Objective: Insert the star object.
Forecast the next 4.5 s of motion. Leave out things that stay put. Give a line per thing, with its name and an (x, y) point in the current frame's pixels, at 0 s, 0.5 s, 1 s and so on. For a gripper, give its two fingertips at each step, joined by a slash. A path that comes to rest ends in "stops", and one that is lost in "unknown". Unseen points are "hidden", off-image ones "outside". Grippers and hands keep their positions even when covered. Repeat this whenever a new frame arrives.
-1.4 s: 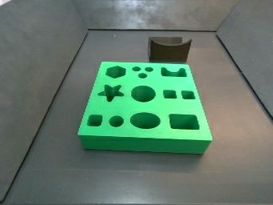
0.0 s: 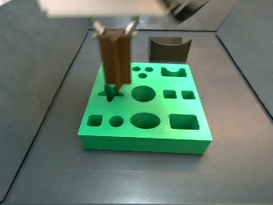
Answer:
brown star peg: (116, 58) (113, 64) (110, 70) (106, 71) (105, 71) (108, 72) (110, 72) (110, 71) (116, 81) (123, 93)
green shape board: (145, 106) (145, 106) (145, 106) (145, 106) (145, 106) (145, 106) (145, 106) (145, 106) (152, 110) (160, 116)
robot gripper: (105, 40)/(126, 40) (101, 46)/(123, 46) (98, 53)/(120, 52) (95, 53)/(116, 54) (94, 53)/(115, 55) (97, 55)/(118, 54) (98, 54)/(120, 54) (99, 53)/(120, 54) (105, 63)/(127, 64) (114, 77)/(135, 77)

